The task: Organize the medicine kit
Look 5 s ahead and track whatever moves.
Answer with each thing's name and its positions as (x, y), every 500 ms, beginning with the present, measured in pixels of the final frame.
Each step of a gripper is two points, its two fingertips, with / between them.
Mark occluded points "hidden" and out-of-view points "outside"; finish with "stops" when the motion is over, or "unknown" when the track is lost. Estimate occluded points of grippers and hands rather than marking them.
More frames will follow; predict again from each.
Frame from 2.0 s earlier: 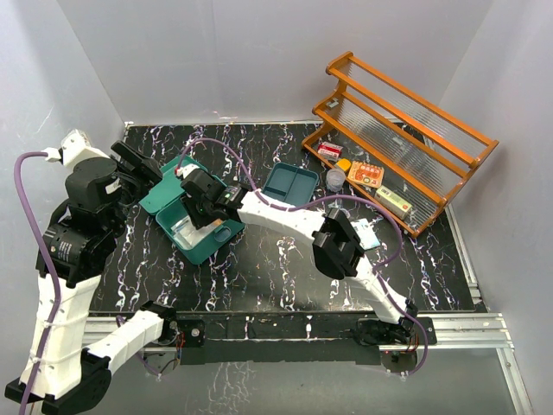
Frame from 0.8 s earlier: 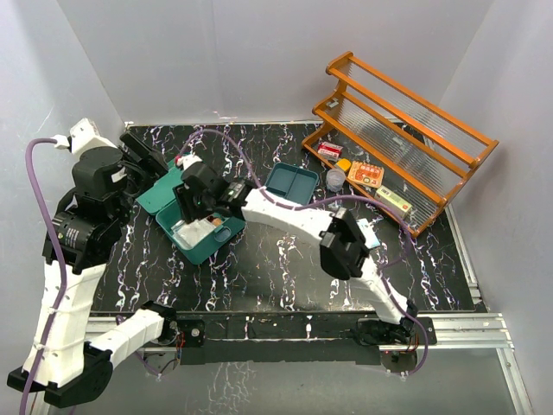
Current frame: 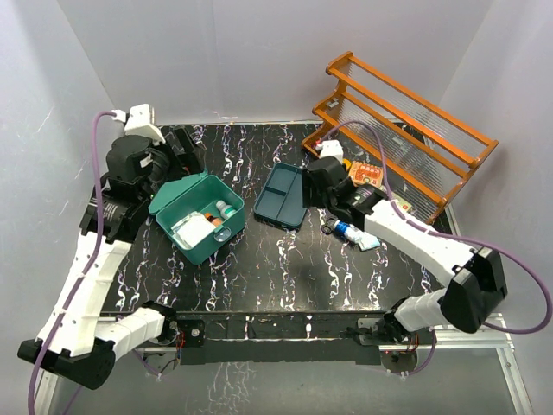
white bandage roll with blue label: (347, 232) (348, 236) (348, 239) (346, 238) (317, 220) (289, 194) (278, 185) (274, 186) (270, 187) (250, 181) hidden
robot's left gripper: (169, 155)/(204, 148) (210, 173)/(239, 174) (217, 171)/(244, 171) (219, 170)/(245, 170) (239, 181)/(260, 180) (261, 196)/(275, 196) (267, 190)/(277, 188) (272, 186)/(278, 184) (274, 188)/(277, 188) (248, 183)/(253, 185) (214, 193)/(218, 197)
robot's right gripper: (307, 194)/(328, 192) (333, 220)/(352, 214) (337, 231)/(352, 225) (337, 231)/(344, 228) (310, 210)/(316, 209) (281, 172)/(286, 173) (273, 164)/(276, 166) (268, 167)/(271, 169) (265, 167)/(272, 170) (277, 170)/(291, 174) (287, 190)/(304, 195)

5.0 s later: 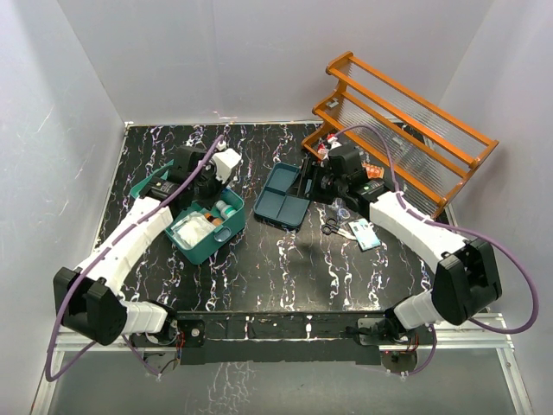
robot's left gripper: (213, 193)/(218, 197) (207, 194)/(211, 198) (208, 199)/(211, 203) (203, 201)/(211, 208) (204, 199)/(210, 203) (206, 201)/(210, 204) (209, 203)/(213, 206) (207, 201)/(218, 208) (202, 183)/(222, 190) (192, 172)/(224, 173) (206, 181)/(235, 181)
robot's right gripper: (288, 191)/(304, 196) (306, 214)/(324, 214) (311, 221)/(330, 220) (311, 222)/(330, 220) (311, 222)/(329, 220) (310, 222)/(328, 220) (310, 219)/(329, 218) (312, 217)/(330, 215) (322, 204)/(342, 205) (342, 210)/(363, 213) (340, 211)/(354, 211)

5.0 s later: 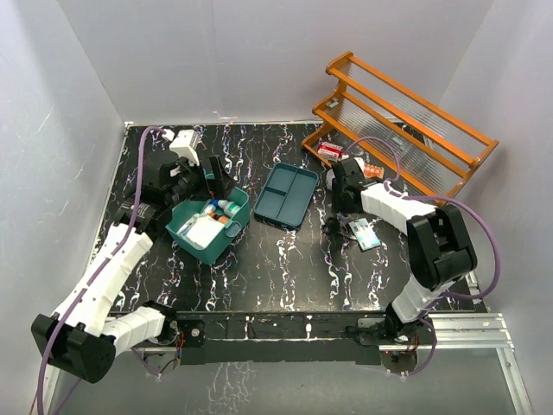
small clear bag with tape ring: (344, 215) (344, 215) (343, 216) (327, 207) (286, 181) (280, 181) stops
robot's left gripper: (207, 181)/(236, 181) (212, 175)/(240, 176) (215, 172)/(243, 175) (213, 171)/(242, 173) (208, 167)/(237, 165) (207, 168)/(236, 163) (206, 171)/(234, 165) (207, 172)/(235, 167) (209, 172)/(238, 167) (214, 171)/(243, 168) (225, 172)/(251, 172)
robot's right gripper: (339, 210)/(353, 210) (339, 207)/(353, 207) (338, 212)/(347, 212) (332, 206)/(339, 208) (284, 175)/(292, 178) (274, 173)/(282, 177) (277, 178)/(286, 182) (277, 175)/(289, 179) (289, 169)/(302, 172) (345, 209)/(359, 215) (339, 223)/(354, 227)

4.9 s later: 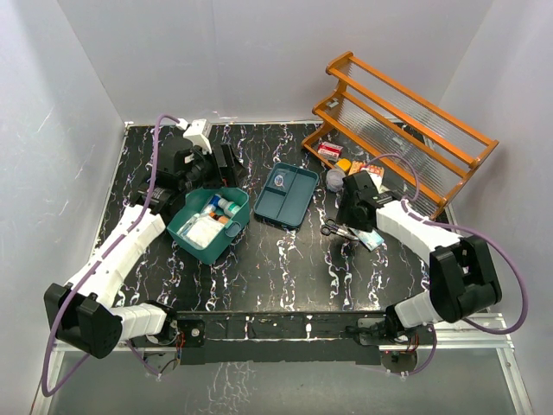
black-handled scissors: (336, 230) (336, 230) (337, 235) (338, 241) (336, 249) (335, 255) (336, 257) (335, 254) (328, 248) (321, 240) (315, 233)
robot's left gripper: (222, 172)/(249, 171) (233, 174)/(257, 175) (234, 175)/(257, 176) (233, 175)/(257, 177) (233, 177)/(256, 180) (225, 185)/(249, 190) (219, 192)/(244, 197) (220, 196)/(244, 203) stops
robot's right gripper: (342, 222)/(357, 227) (330, 215)/(342, 218) (319, 225)/(337, 229) (324, 233)/(347, 237) (333, 252)/(356, 255) (330, 260)/(349, 263) (329, 252)/(347, 251) (326, 245)/(338, 244) (319, 240)/(329, 239) (316, 234)/(323, 233) (312, 223)/(320, 222)

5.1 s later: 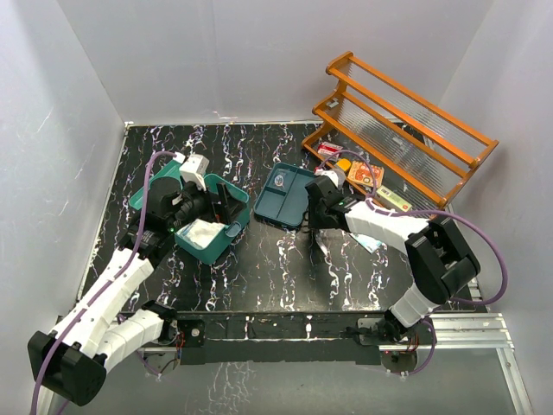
black-handled scissors: (314, 233) (318, 225) (326, 222) (327, 223) (326, 223) (326, 223) (316, 200) (301, 197) (298, 199) stops
robot's right gripper: (312, 222)/(319, 222) (296, 193)/(301, 194) (299, 198)/(313, 199) (321, 216)/(335, 216) (321, 211)/(330, 211) (322, 210)/(329, 210) (316, 194)/(323, 195) (301, 189)/(308, 193) (300, 188)/(306, 191) (289, 193)/(301, 196) (275, 202)/(282, 203)

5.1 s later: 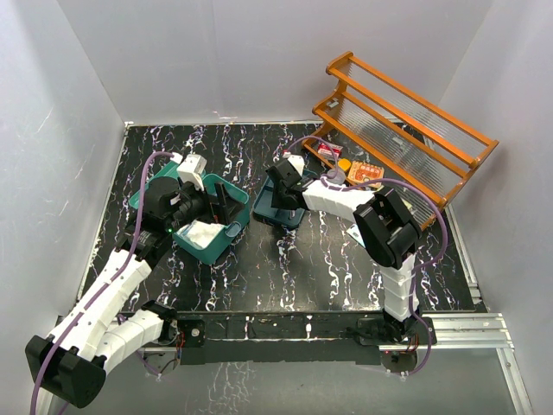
dark teal divided tray: (284, 195) (286, 197) (292, 210) (296, 213) stops
black-handled scissors: (296, 200) (296, 201) (304, 210) stops
light blue flat packet: (365, 236) (365, 236) (365, 236) (365, 236) (365, 236) (362, 239) (355, 239) (352, 240) (350, 239) stops
robot's right gripper: (277, 204)/(283, 205) (280, 208)/(284, 208) (294, 223)/(296, 223) (297, 216)/(309, 217) (357, 218)/(377, 227) (353, 233)/(372, 242) (342, 235)/(355, 245) (348, 227)/(359, 232) (349, 235)/(357, 237) (353, 235)/(355, 236) (347, 229)/(358, 230)

